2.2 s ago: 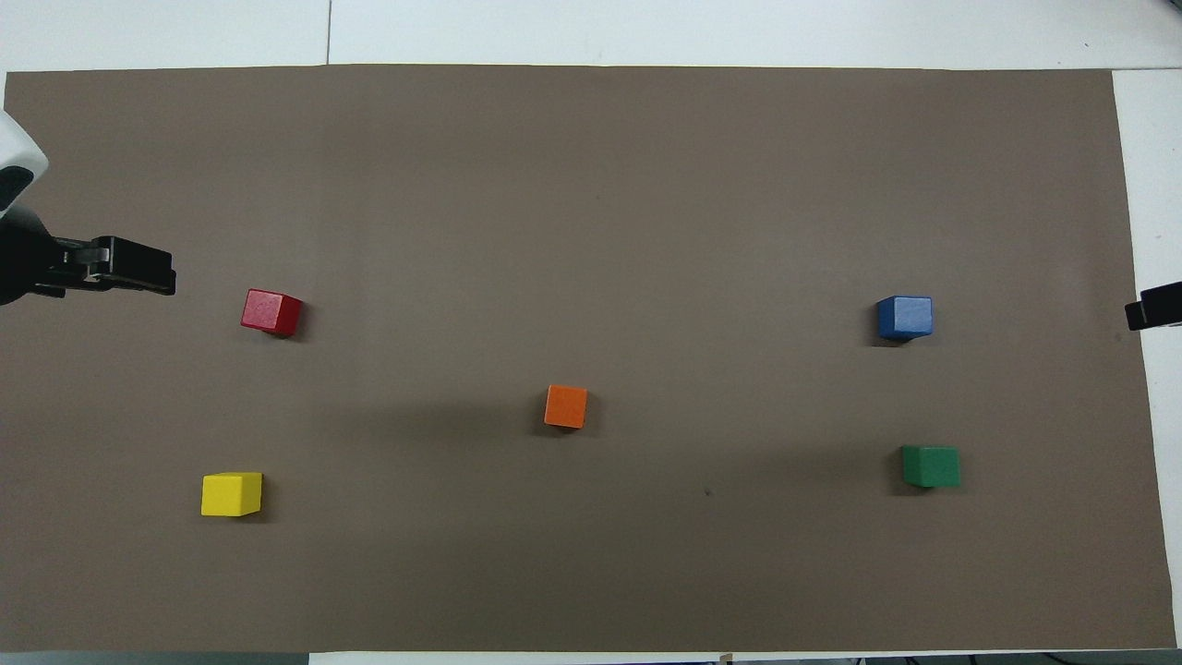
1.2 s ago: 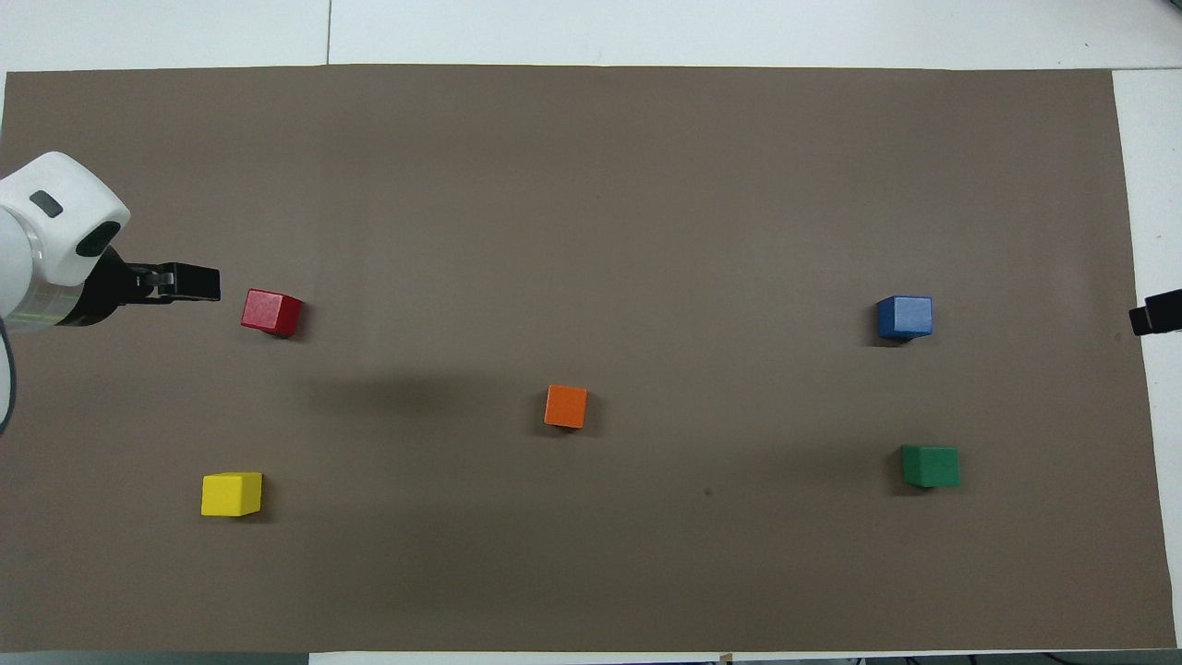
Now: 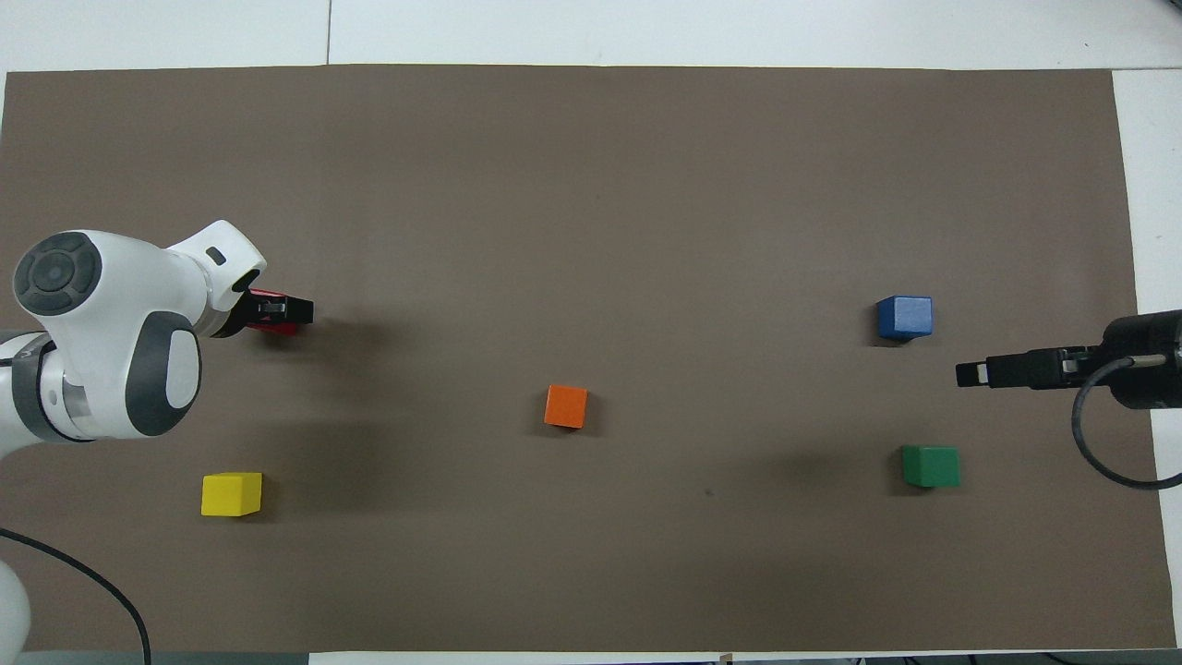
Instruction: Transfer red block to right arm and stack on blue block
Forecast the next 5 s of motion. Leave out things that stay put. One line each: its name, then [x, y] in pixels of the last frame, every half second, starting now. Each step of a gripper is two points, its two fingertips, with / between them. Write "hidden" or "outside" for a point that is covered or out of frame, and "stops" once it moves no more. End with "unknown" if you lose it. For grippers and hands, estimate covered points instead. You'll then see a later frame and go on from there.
red block: [273, 312] [280, 300] [381, 329] [540, 403] [659, 443] [694, 427] [692, 429] [689, 432] [686, 429] [704, 412] [742, 387]
robot's left gripper: [308, 316]/[244, 315] [298, 293]/[263, 304] [397, 299]/[363, 334] [578, 372]/[561, 428] [675, 413]/[675, 474] [702, 390]/[707, 449] [698, 397]/[703, 455] [691, 399]/[697, 457] [670, 396]/[676, 493] [503, 335]/[503, 439] [340, 307]/[315, 397]
robot's right gripper: [978, 368]/[940, 371] [901, 368]/[909, 373] [830, 372]/[887, 374] [737, 372]/[820, 367] [699, 415]/[787, 399] [676, 439]/[762, 419] [663, 435]/[717, 429] [659, 436]/[708, 432] [661, 433]/[710, 429] [671, 423]/[721, 419] [720, 399]/[773, 390]

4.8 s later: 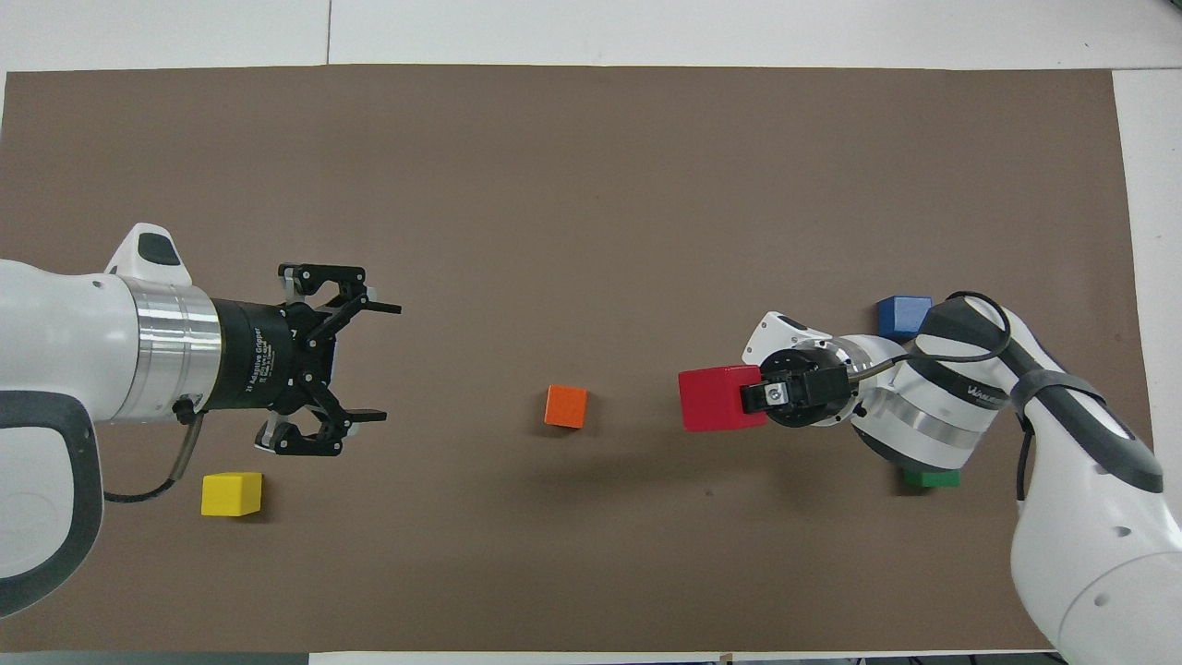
red block: [722, 397] [776, 374] [889, 360] [962, 357] [1009, 322] [984, 299] [948, 291] [926, 296] stops
robot's left gripper: [390, 309]/[379, 407] [253, 309]/[197, 376] [155, 285]/[56, 317] [150, 274]/[43, 293] [146, 317]/[37, 327] [160, 328]/[53, 336] [183, 304]/[81, 313] [179, 294]/[76, 303] stops
robot's right gripper: [693, 406]/[744, 399] [756, 374]/[800, 359] [859, 373]/[884, 362] [968, 362]/[953, 364] [1039, 322]/[994, 328] [1006, 301]/[959, 304] [964, 291]/[921, 289] [942, 300]/[901, 297] [933, 304]/[893, 301] [939, 306]/[897, 301] [951, 310]/[884, 300]

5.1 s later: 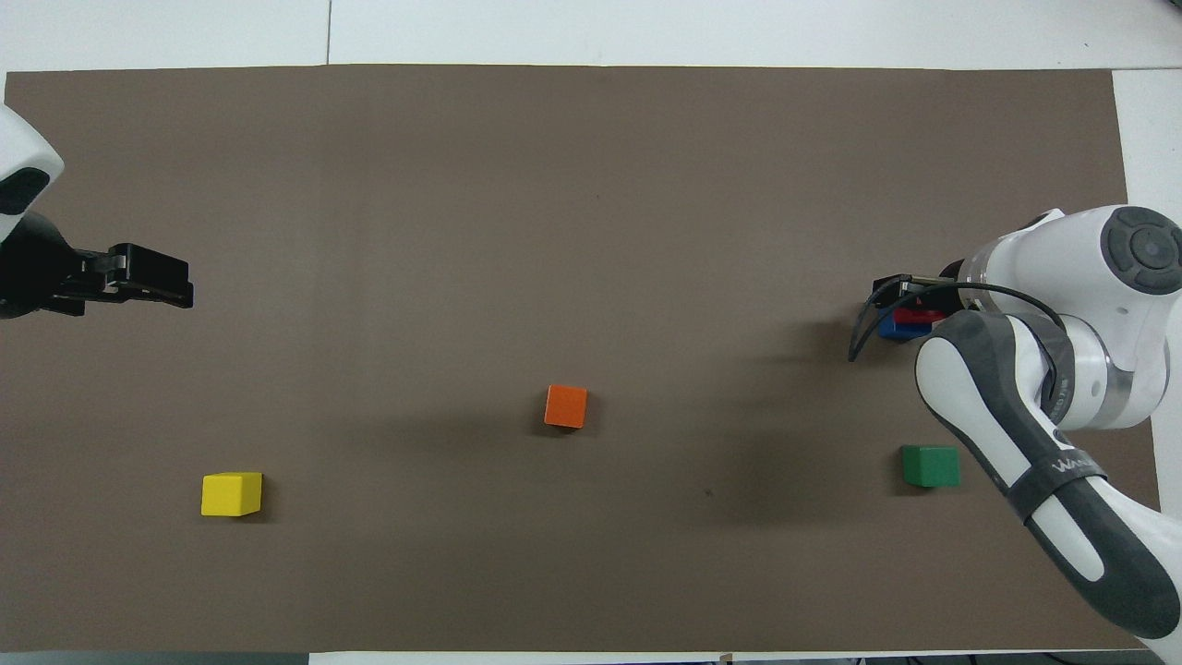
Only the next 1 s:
robot's right gripper: [951, 308]/[885, 298] [1040, 268]/[960, 268] [1139, 315]/[1042, 318]

